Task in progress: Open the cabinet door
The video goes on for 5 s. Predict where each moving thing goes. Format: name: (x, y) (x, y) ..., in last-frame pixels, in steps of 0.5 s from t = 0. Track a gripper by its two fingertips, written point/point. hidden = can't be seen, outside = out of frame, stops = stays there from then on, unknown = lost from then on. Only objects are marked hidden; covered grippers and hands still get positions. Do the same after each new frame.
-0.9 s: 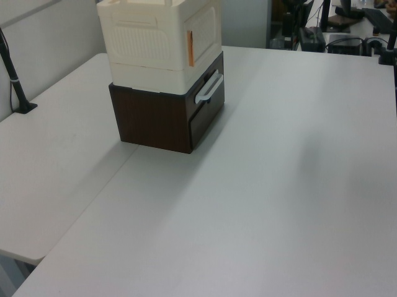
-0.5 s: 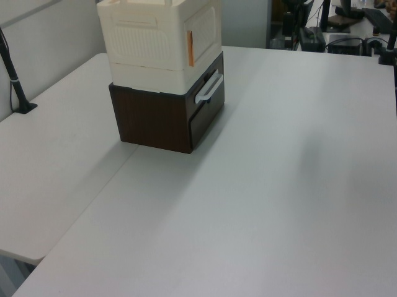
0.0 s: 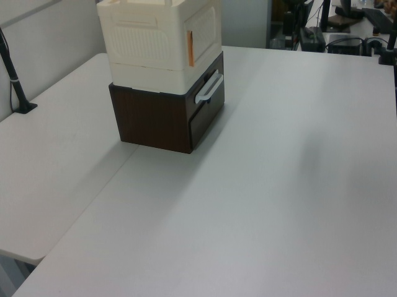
cream cabinet door with orange handle: (202, 34) (202, 34) (202, 34) (202, 34) (202, 34) (202, 34) (202, 34) (202, 34) (212, 35) (220, 35) (223, 34)
gripper: (297, 33)/(290, 46) (296, 34)/(289, 46) (259, 48)/(250, 60) (227, 38)/(215, 49) (210, 34)/(199, 46) (199, 33)/(188, 45) (193, 40)/(188, 47) (192, 43)/(191, 45) (219, 49)/(214, 57) (254, 33)/(244, 48) (245, 0)/(234, 12)

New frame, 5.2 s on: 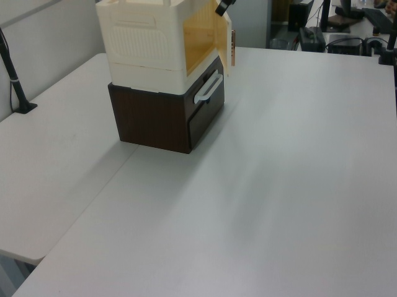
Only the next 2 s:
cream cabinet door with orange handle: (223, 34) (224, 34) (238, 30) (254, 24) (258, 20)
gripper: (232, 2)/(221, 13) (214, 20)/(204, 32) (236, 32)/(229, 46) (257, 35)/(251, 50) (275, 44)/(268, 58)

